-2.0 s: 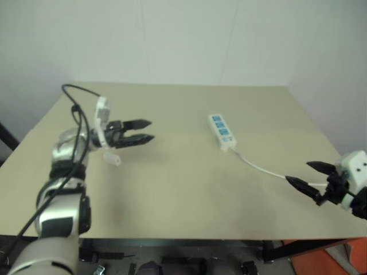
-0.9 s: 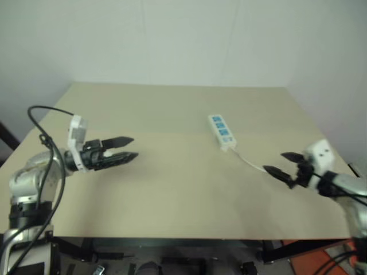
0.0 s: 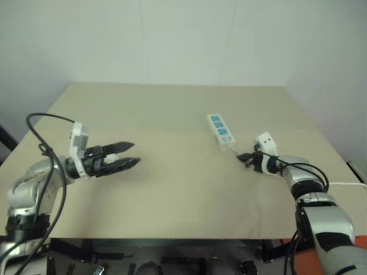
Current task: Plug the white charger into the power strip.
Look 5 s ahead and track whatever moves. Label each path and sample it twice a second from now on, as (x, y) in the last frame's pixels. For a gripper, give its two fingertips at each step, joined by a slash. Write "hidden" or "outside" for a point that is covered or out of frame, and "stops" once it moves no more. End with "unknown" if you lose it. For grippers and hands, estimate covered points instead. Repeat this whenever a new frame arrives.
white power strip with blue sockets: (222, 132) (221, 149) (220, 152) (220, 152) (220, 152) (217, 151) stops
left gripper: (141, 159)/(135, 144) (144, 159)/(139, 145) (147, 155)/(143, 140) (146, 157)/(140, 142) (146, 158)/(139, 143) (143, 157)/(138, 140) (123, 168)/(129, 147) (112, 173)/(119, 152) (108, 171)/(119, 152) (109, 172)/(119, 152) (111, 168)/(117, 155)
right gripper: (236, 157)/(240, 155) (240, 179)/(243, 176) (221, 179)/(238, 170) (216, 167)/(236, 162) stops

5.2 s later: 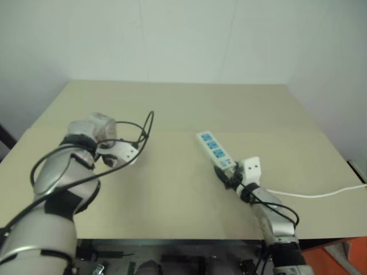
white power strip with blue sockets: (215, 152) (192, 164) (163, 179) (161, 185) (161, 185) (161, 185) (161, 185) (161, 184) (162, 184) (164, 181) (171, 178)
white charger: (112, 159) (132, 154) (157, 147) (162, 168) (168, 176) (170, 177) (170, 178) (169, 179) (170, 180) (172, 177) (180, 174)
left gripper: (112, 167)/(116, 156) (135, 157)/(135, 147) (163, 146)/(160, 136) (168, 167)/(165, 158) (174, 174)/(172, 166) (176, 176)/(174, 168) (176, 178)/(174, 169) (176, 180)/(174, 171) (176, 183)/(173, 172) (167, 181)/(165, 164) (149, 174)/(147, 155)
right gripper: (214, 166)/(235, 162) (200, 177)/(214, 165) (183, 190)/(189, 169) (181, 195)/(185, 174) (181, 194)/(185, 174) (181, 194)/(185, 174) (180, 194)/(184, 174) (181, 195)/(184, 174) (181, 195)/(185, 174) (182, 192)/(187, 172) (209, 192)/(211, 170)

